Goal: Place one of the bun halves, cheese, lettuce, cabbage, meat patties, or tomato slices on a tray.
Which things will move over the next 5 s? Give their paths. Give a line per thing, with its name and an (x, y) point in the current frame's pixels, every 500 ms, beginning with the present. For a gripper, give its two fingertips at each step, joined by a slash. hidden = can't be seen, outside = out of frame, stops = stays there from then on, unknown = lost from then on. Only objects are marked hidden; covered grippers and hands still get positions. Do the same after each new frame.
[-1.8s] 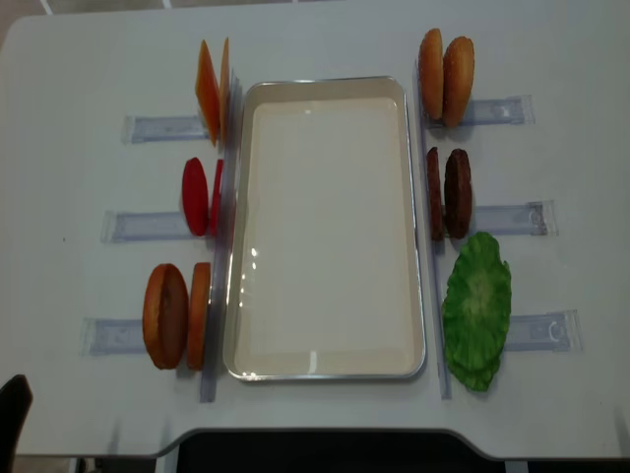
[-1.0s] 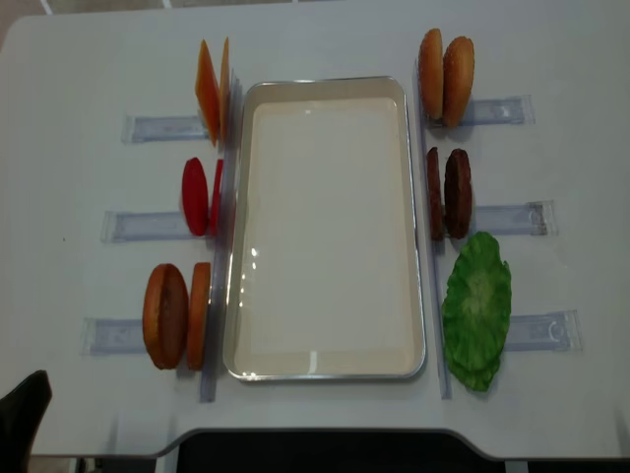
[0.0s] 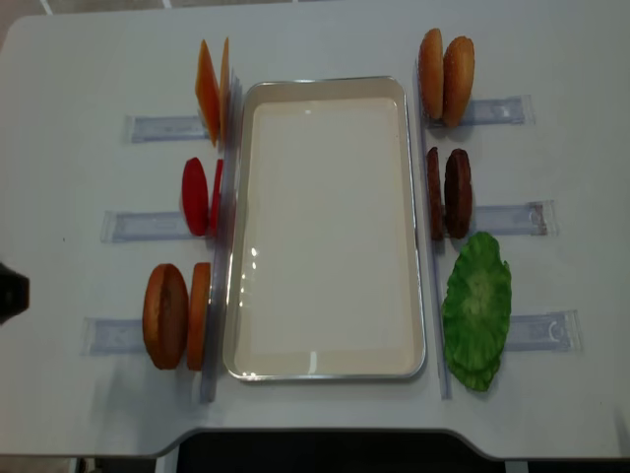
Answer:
black robot gripper: (0, 305)/(24, 302) (0, 252)/(54, 249) (2, 252)/(61, 246) (37, 254)/(97, 251) (102, 274)/(161, 275) (141, 294)/(200, 295) (157, 297)/(214, 299) (167, 305)/(222, 308) (168, 310)/(221, 314) (164, 311)/(213, 315) (170, 311)/(205, 316)

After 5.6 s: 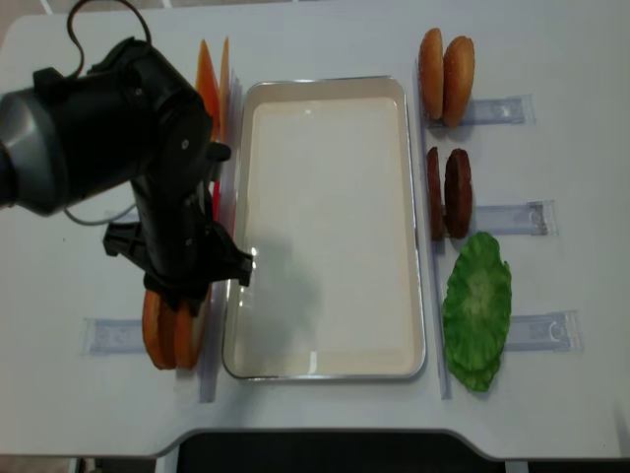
flat bun half with pale center: (192, 317) (192, 317) (202, 316) (271, 257) (325, 264) (330, 270) (329, 270) (322, 276) (317, 280) (313, 285) (311, 287)
black robot gripper: (176, 311)/(195, 316) (173, 310)/(194, 315) (175, 309)/(198, 311) (248, 261)/(266, 257) (300, 270)/(318, 265) (304, 275)/(322, 271) (301, 276)/(319, 272) (294, 286)/(311, 281) (276, 283)/(308, 279) (259, 281)/(305, 277) (228, 253)/(283, 260)

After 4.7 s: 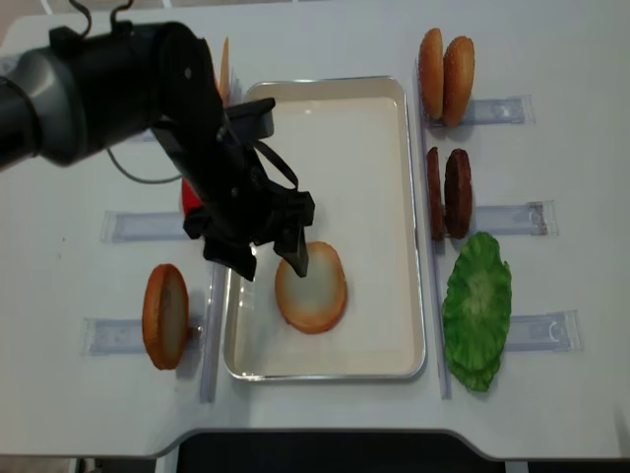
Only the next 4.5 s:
black robot gripper: (251, 280)/(303, 276) (211, 233)/(267, 238) (171, 186)/(229, 189) (67, 140)/(127, 141) (30, 218)/(76, 208) (0, 302)/(31, 283) (5, 395)/(18, 381) (32, 420)/(40, 420) (37, 404)/(45, 404) (42, 388)/(50, 388)

